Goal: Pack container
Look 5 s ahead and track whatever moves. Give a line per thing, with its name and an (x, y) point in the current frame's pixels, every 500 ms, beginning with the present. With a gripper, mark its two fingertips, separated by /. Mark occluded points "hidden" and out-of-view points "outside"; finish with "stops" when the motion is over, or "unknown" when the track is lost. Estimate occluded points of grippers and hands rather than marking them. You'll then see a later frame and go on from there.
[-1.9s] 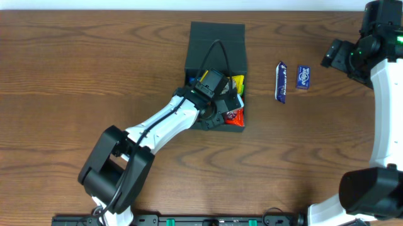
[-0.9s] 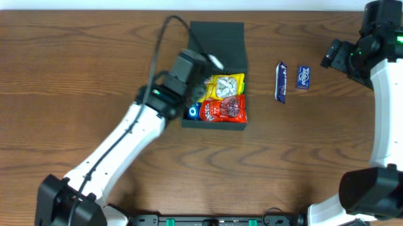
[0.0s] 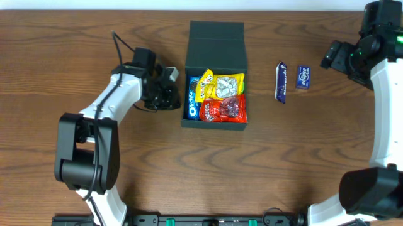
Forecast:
Dairy Milk chocolate bar: (281, 82) (281, 82) (281, 82) (281, 82) (281, 82) (281, 82) (281, 82) (279, 83) (282, 70) (243, 70) (205, 84)
red snack bag: (223, 109) (228, 109) stops
left gripper: (181, 102)/(179, 105) (177, 101)/(176, 104) (171, 96)/(170, 99) (165, 89)/(165, 92) (165, 90)/(165, 94) (165, 90)/(165, 94) (165, 90)/(165, 94) (165, 90)/(165, 94) (164, 97)/(164, 100) (162, 95)/(162, 98) (159, 93)/(159, 96)
right gripper: (322, 63)/(325, 67) (317, 67)/(321, 71) (302, 68)/(309, 74) (280, 72)/(291, 77) (274, 79)/(288, 82) (273, 79)/(287, 81) (272, 79)/(287, 81) (275, 80)/(283, 81) (279, 65)/(286, 66) (238, 66)/(246, 64) (201, 83)/(208, 81)

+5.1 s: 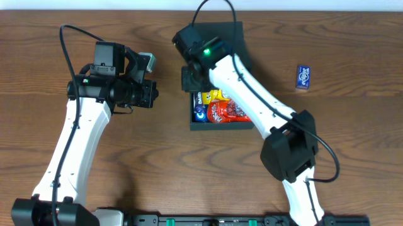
Dairy Milk chocolate bar: (198, 87) (199, 98) stops
blue Eclipse gum pack: (303, 77) (303, 77) (303, 77) hidden hidden (303, 77) (303, 77) (303, 77) (300, 77) (296, 78) (269, 69)
right gripper: (194, 87)/(201, 85) (194, 93)/(202, 93) (199, 87)/(211, 87) (239, 58)/(251, 62) (272, 56)/(287, 62) (292, 59)/(309, 66) (291, 68)/(311, 75) (291, 70)/(311, 76) (292, 71)/(309, 76) (291, 72)/(304, 76) (263, 64)/(276, 66)

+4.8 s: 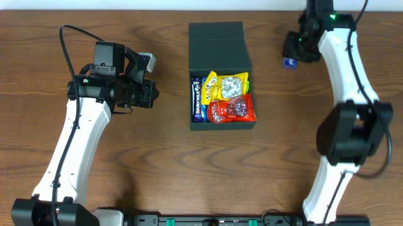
dark green box with hinged lid: (221, 76) (221, 76) (221, 76) (221, 76) (221, 76) (221, 76) (221, 76) (220, 72) (219, 68) (218, 67) (220, 76)
blue Eclipse gum pack: (292, 58) (235, 84) (208, 100) (205, 104) (205, 104) (205, 104) (205, 104) (204, 103) stops
left gripper: (158, 92)/(158, 95) (158, 92)/(158, 95) (159, 92)/(159, 95) (159, 82)/(159, 85) (165, 70)/(164, 73) (173, 63)/(172, 66) (180, 56)/(179, 59) (183, 52)/(182, 54) (184, 48)/(183, 51) stops
right gripper: (286, 53)/(299, 56) (229, 81)/(242, 81) (201, 95)/(216, 95) (216, 83)/(231, 85) (234, 71)/(246, 74) (242, 66)/(249, 69) (250, 61)/(253, 64) (251, 52)/(252, 56) (249, 44)/(249, 48) (249, 37)/(249, 44) (255, 42)/(256, 52)

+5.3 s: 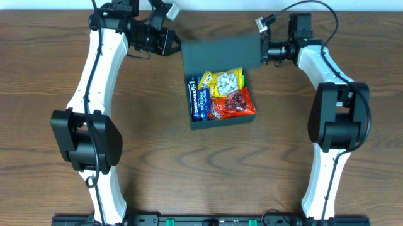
dark green box with hinged lid: (221, 82) (221, 90) (220, 96) stops
left gripper: (183, 45)/(182, 48) (180, 59)/(179, 62) (177, 71)/(175, 74) (168, 110)/(166, 114) (150, 145)/(167, 167) (139, 151)/(173, 188) (126, 141)/(163, 170) (98, 139)/(139, 145) (85, 142)/(128, 136) stops
right gripper: (259, 45)/(260, 56) (257, 45)/(258, 52) (260, 42)/(260, 45) (277, 83)/(278, 87) (276, 158)/(294, 151) (270, 187)/(301, 173) (268, 188)/(300, 173) (268, 188)/(300, 173) (269, 185)/(302, 171) (270, 181)/(305, 168) (272, 177)/(308, 164)

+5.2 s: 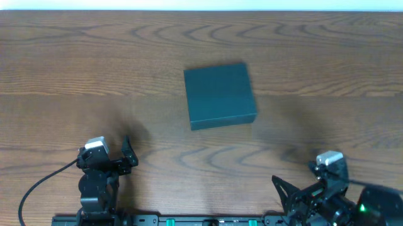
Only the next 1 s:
right gripper: (273, 176)/(310, 163) (265, 175)/(299, 160) (257, 174)/(288, 158)

